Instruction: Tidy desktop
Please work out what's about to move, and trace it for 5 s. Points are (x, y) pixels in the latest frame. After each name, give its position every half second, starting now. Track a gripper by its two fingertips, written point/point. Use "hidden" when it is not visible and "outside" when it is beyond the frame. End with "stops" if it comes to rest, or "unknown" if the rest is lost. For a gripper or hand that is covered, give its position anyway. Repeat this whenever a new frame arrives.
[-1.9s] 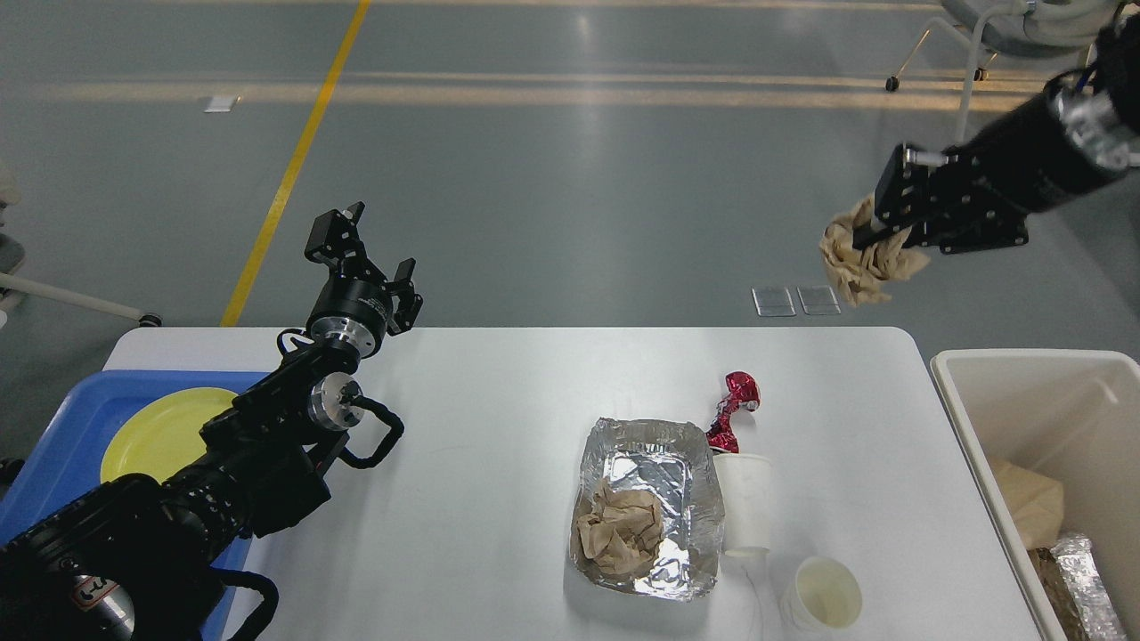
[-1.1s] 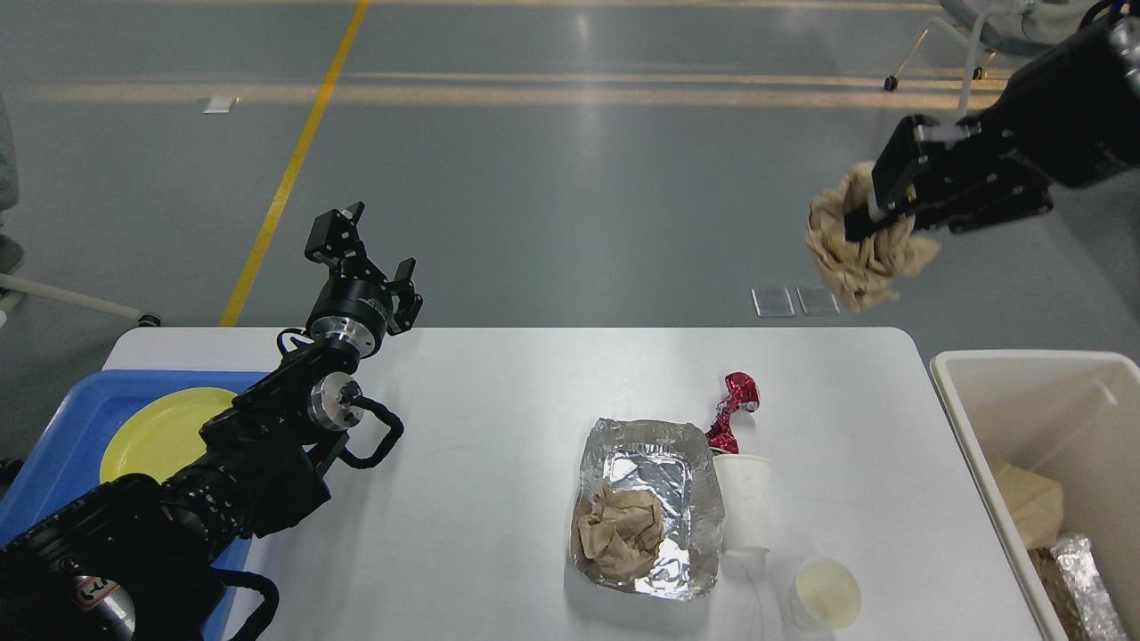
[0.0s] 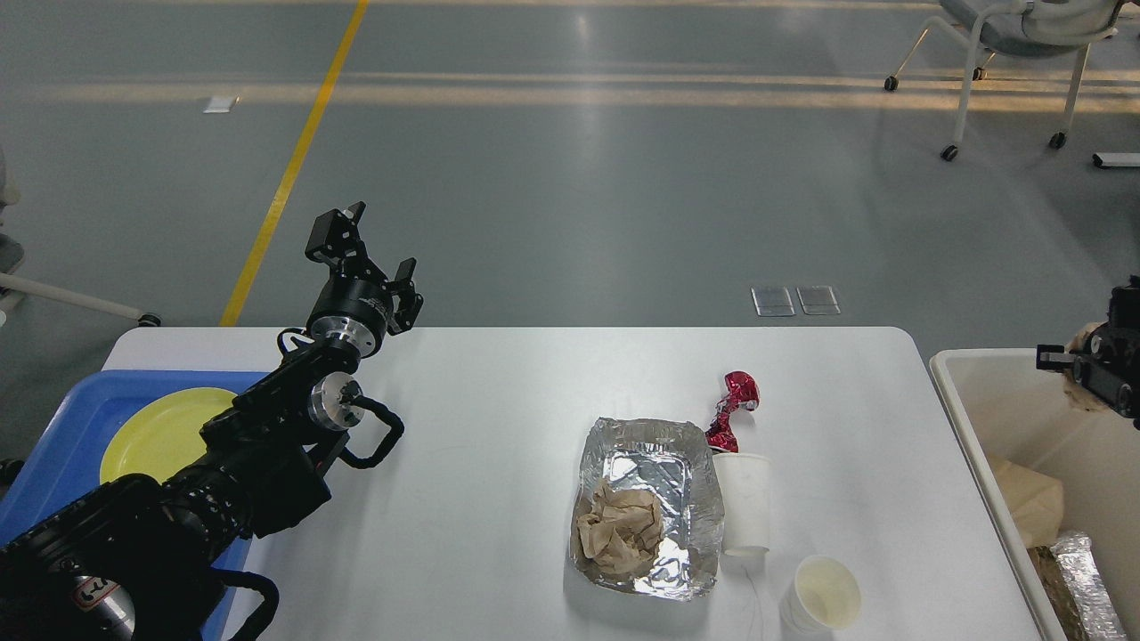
white paper cup: (821, 597) (821, 597) (821, 597) (821, 597) (821, 597) (821, 597) (821, 597) (822, 596) (836, 576) (823, 400) (831, 114)
robot's right gripper: (1068, 365)/outside (1060, 353)/outside (898, 346)/(987, 358) (810, 438)/(903, 429) (781, 463)/(872, 460) (823, 533)/(904, 519) (827, 576)/(901, 556) (868, 592)/(868, 592) (865, 576)/(865, 576) (854, 431)/(854, 431) (854, 101)/(854, 101)

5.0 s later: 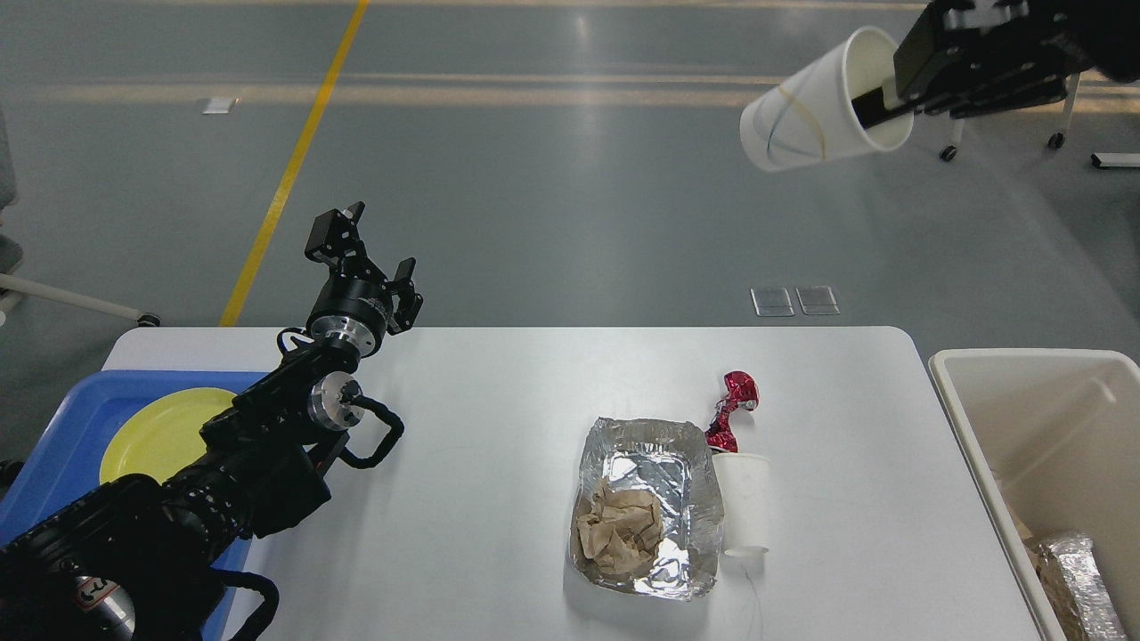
white paper cup: (826, 103) (897, 271) (1000, 369) hidden hidden hidden hidden hidden hidden hidden hidden
robot's right gripper: (852, 118)/(852, 118) (932, 293)/(932, 293) (1024, 382)/(1024, 382) (1045, 382)/(1136, 376) (991, 337)/(1081, 340) (813, 281)/(900, 290) (682, 248)/(774, 252) (680, 322)/(763, 327) (712, 331)/(779, 345) (738, 362)/(803, 372) (726, 375)/(787, 387)

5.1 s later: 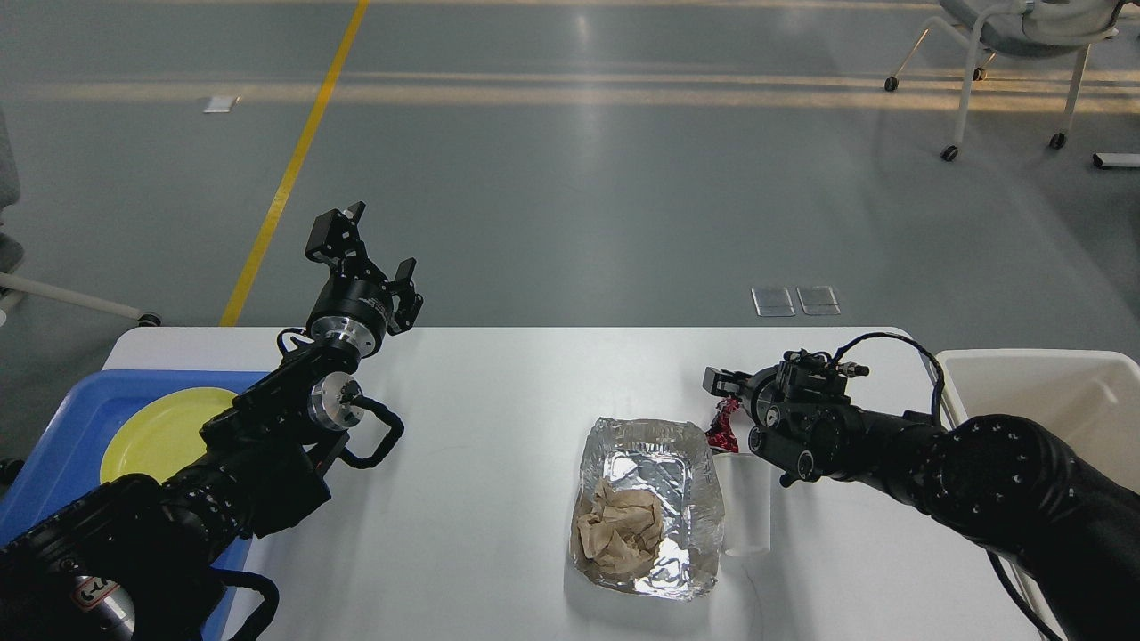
crushed red can: (732, 411) (732, 412) (737, 405) (741, 382) (746, 299) (782, 243) (888, 299) (1007, 347) hidden (997, 477) hidden
robot's right gripper: (726, 377)/(786, 389) (715, 400)/(775, 411) (739, 417)/(739, 417) (740, 391)/(740, 391) (729, 263)/(729, 263) (739, 203)/(739, 203) (830, 261)/(830, 261) (996, 343)/(996, 343) (1079, 388)/outside (1052, 385)/outside (881, 322)/(965, 330)

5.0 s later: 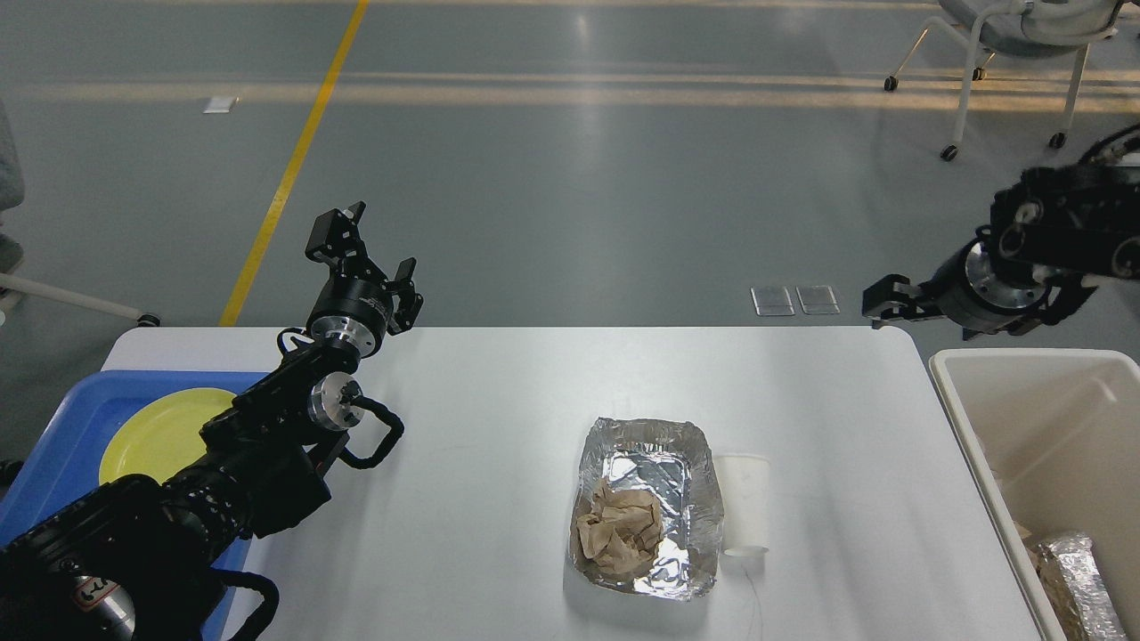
aluminium foil tray: (647, 507) (647, 507) (647, 507) (647, 507) (647, 507) (647, 507) (645, 506) (641, 504) (597, 483) (619, 397) (658, 248)
crumpled brown paper: (620, 529) (620, 529) (620, 529) (620, 529) (620, 529) (620, 529) (618, 527) (615, 524) (569, 504) (596, 388) (640, 215)
robot's right gripper: (868, 320)/(953, 328) (708, 315)/(805, 317) (719, 331)/(807, 342) (705, 383)/(778, 394) (684, 418)/(751, 424) (692, 440)/(739, 442) (699, 448)/(706, 448) (702, 450)/(702, 450) (663, 425)/(663, 425) (685, 358)/(685, 358) (721, 197)/(721, 197)

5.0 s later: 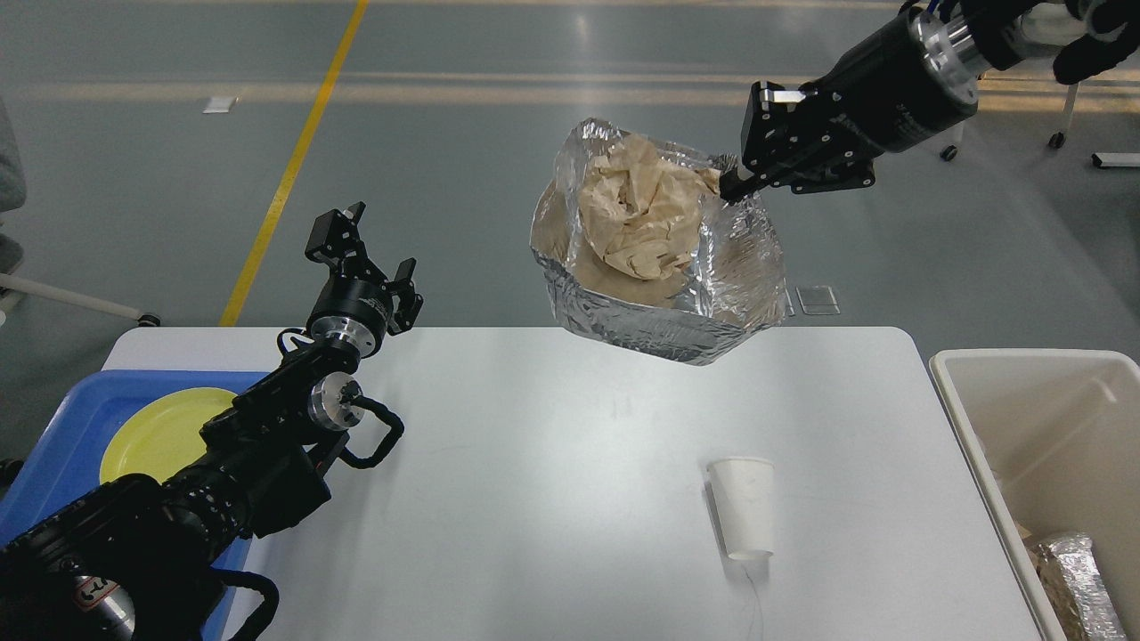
aluminium foil tray: (659, 244) (700, 217) (850, 267) (1007, 356) (1086, 411) (1047, 480) (1045, 491) stops
crumpled brown paper: (641, 210) (682, 196) (834, 244) (1006, 336) (1052, 423) (1034, 496) (1015, 485) stops
robot's right gripper: (723, 194)/(723, 194) (782, 177)/(782, 177) (993, 255)/(993, 255) (1120, 373)/(1120, 373) outside (1130, 368)/outside (884, 306)/(955, 344) (708, 274)/(794, 290) (686, 330)/(772, 336) (720, 468)/(794, 469) (713, 505)/(783, 514)

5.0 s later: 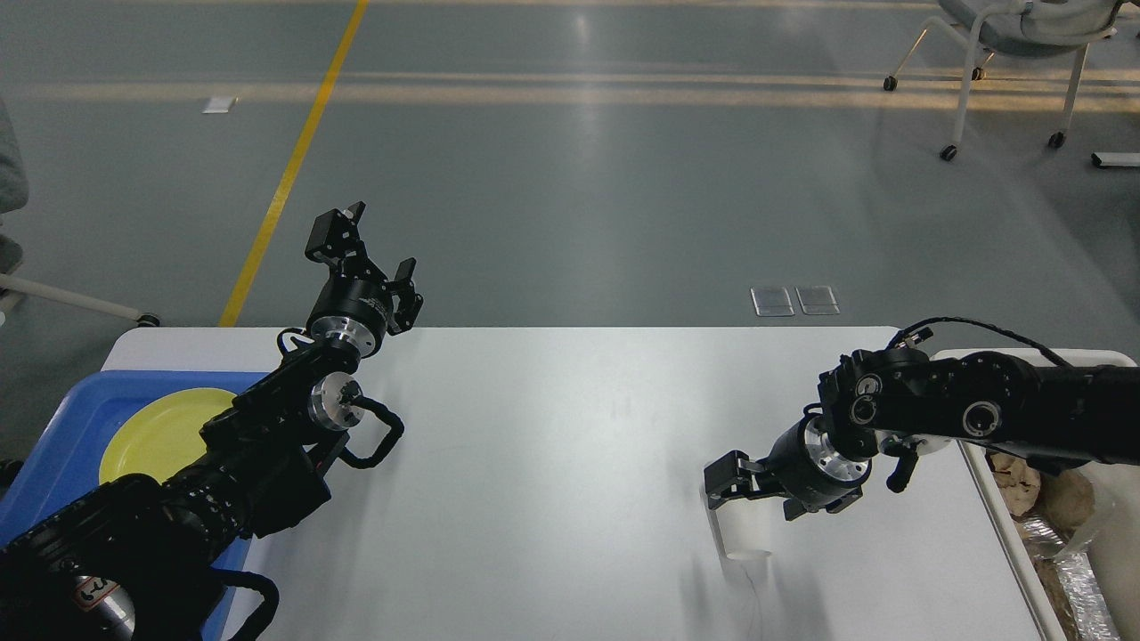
white paper cup: (741, 507) (741, 507) (742, 507) (744, 506) (755, 449) (795, 308) (869, 97) (986, 190) (1114, 362) hidden hidden
robot's right gripper: (713, 505)/(783, 513) (712, 539)/(782, 546) (711, 531)/(775, 541) (718, 534)/(765, 542) (715, 484)/(763, 489) (764, 329)/(818, 337) (825, 88)/(882, 111) (953, 223)/(1008, 242) (1087, 388)/outside (1135, 395)/outside (952, 260)/(1041, 281)

